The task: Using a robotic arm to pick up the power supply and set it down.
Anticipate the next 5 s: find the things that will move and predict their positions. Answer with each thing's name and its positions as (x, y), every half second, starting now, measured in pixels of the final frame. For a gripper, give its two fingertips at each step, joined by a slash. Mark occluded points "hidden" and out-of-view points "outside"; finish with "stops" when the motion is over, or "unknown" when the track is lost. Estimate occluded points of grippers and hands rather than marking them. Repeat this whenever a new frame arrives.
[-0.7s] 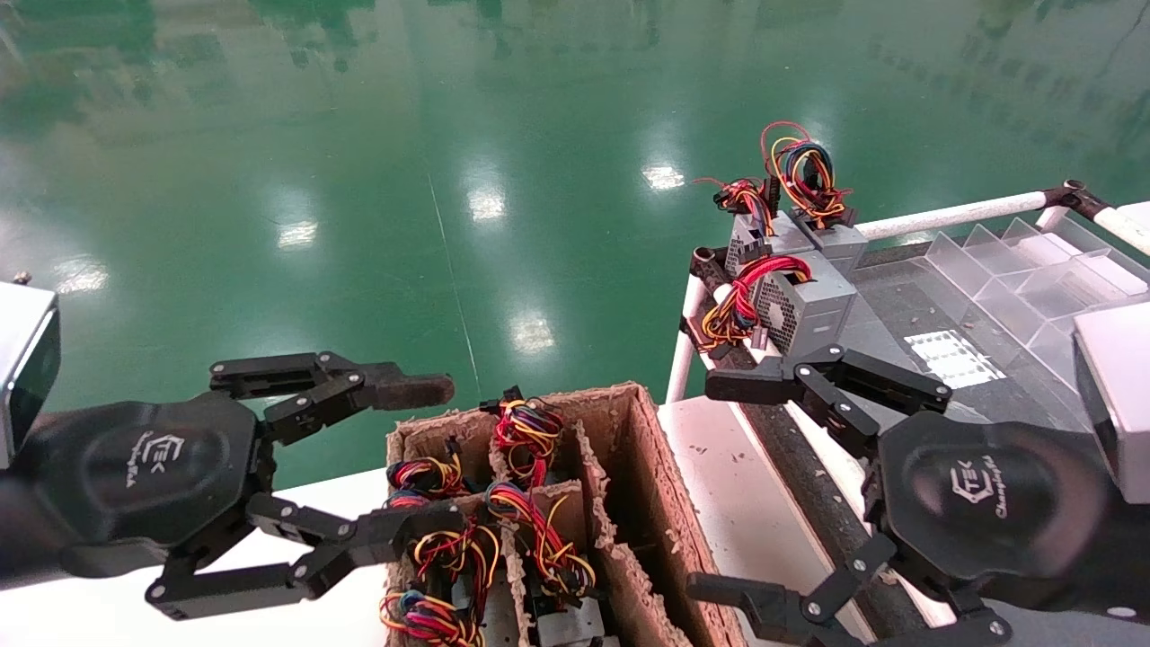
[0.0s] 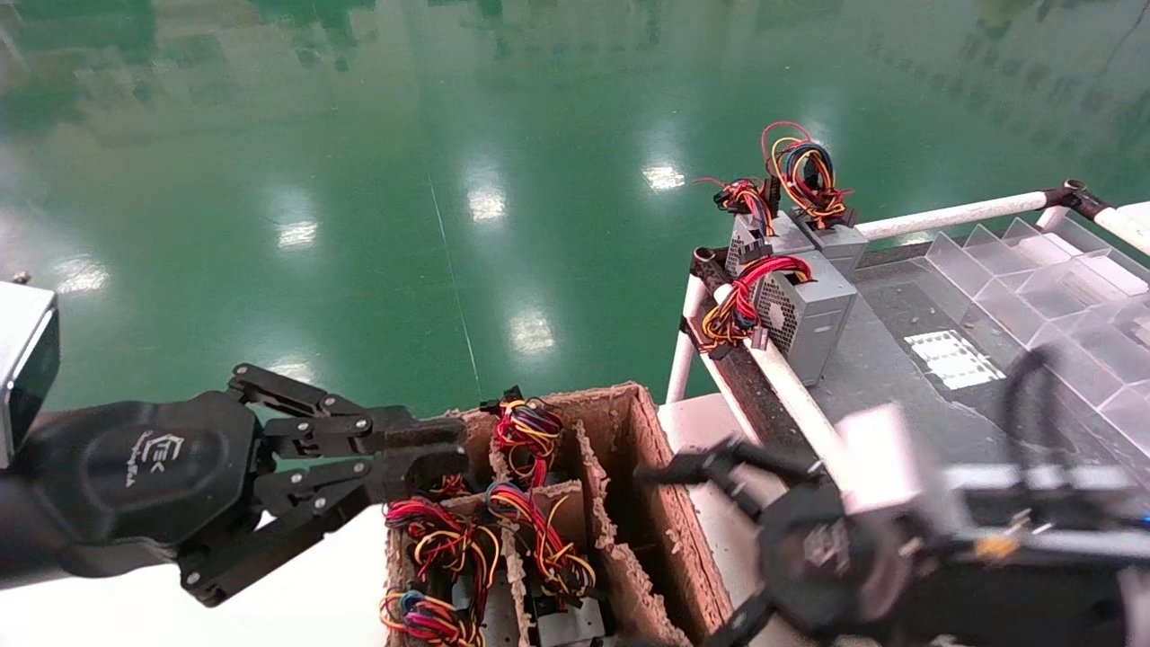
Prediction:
grey power supply with coloured cables: hidden hidden hidden hidden hidden hidden hidden hidden (528, 629) (635, 514) (789, 405)
robot's left gripper: (468, 462)/(467, 429) (468, 449)/(468, 440) (468, 454)/(468, 435) (463, 485)/(462, 408) (445, 529)/(445, 378) (430, 551)/(433, 365) stops
robot's right gripper: outside/(629, 525) outside/(569, 606) outside outside outside outside outside outside outside/(501, 632) (692, 342)/(695, 329) (883, 182)/(888, 174)

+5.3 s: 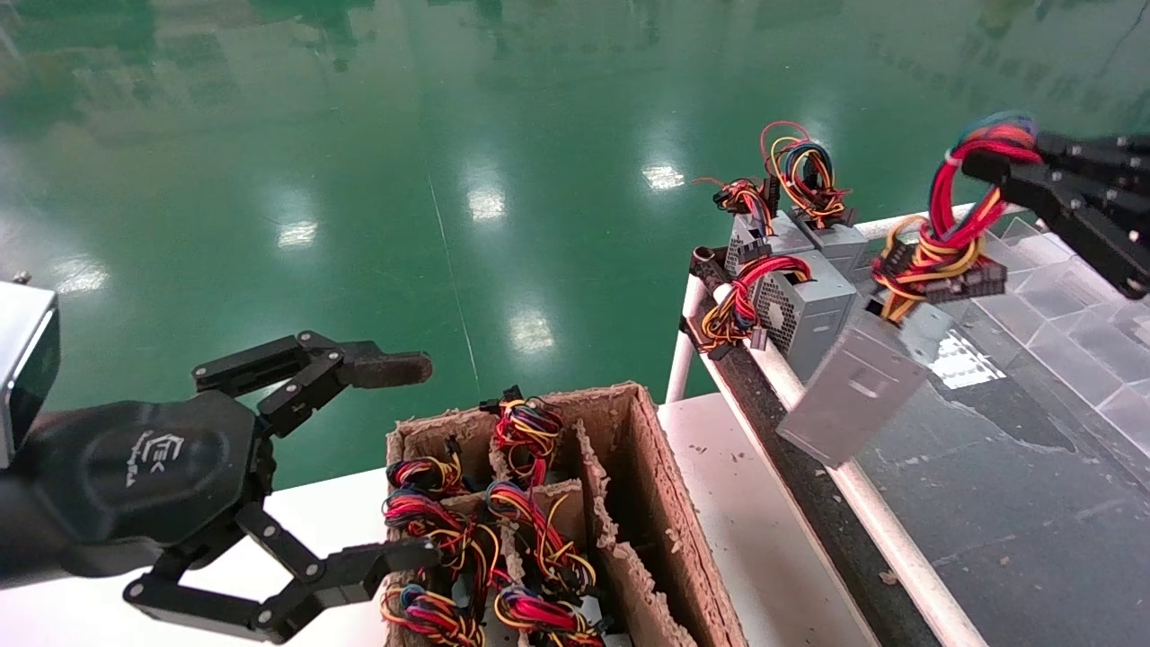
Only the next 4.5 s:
grey power supply with coloured cables: (884, 345) (891, 332) (899, 319) (886, 307) (865, 291) stops
robot's right gripper: (962, 184)/(967, 177) (983, 198)/(989, 193) (954, 178)/(960, 173) (909, 167)/(914, 162) (868, 161)/(873, 156) (865, 177)/(871, 172) (857, 208)/(875, 190) (880, 193)/(924, 155) (893, 154)/(955, 104) (862, 180)/(920, 118)

